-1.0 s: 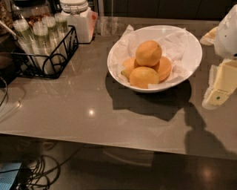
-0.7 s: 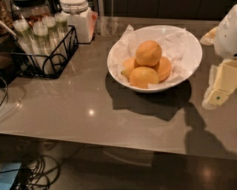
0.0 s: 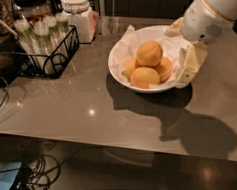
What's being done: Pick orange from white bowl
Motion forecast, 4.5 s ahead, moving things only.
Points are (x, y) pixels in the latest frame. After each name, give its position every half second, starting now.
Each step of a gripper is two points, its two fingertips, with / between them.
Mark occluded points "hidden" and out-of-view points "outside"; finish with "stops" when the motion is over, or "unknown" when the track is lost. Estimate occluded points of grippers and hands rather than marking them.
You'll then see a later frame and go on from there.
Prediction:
orange: (149, 53) (149, 53) (149, 53) (149, 53) (149, 53) (149, 53) (148, 52) (146, 51) (147, 47) (155, 49)
robot gripper with cream fingers: (178, 86)/(166, 33) (168, 77)/(158, 30) (159, 68)/(150, 27) (153, 65)/(146, 27) (152, 68)/(147, 35) (151, 68)/(148, 41) (149, 65)/(148, 43) (147, 64)/(147, 42) (148, 62)/(147, 38) (154, 67)/(154, 38)

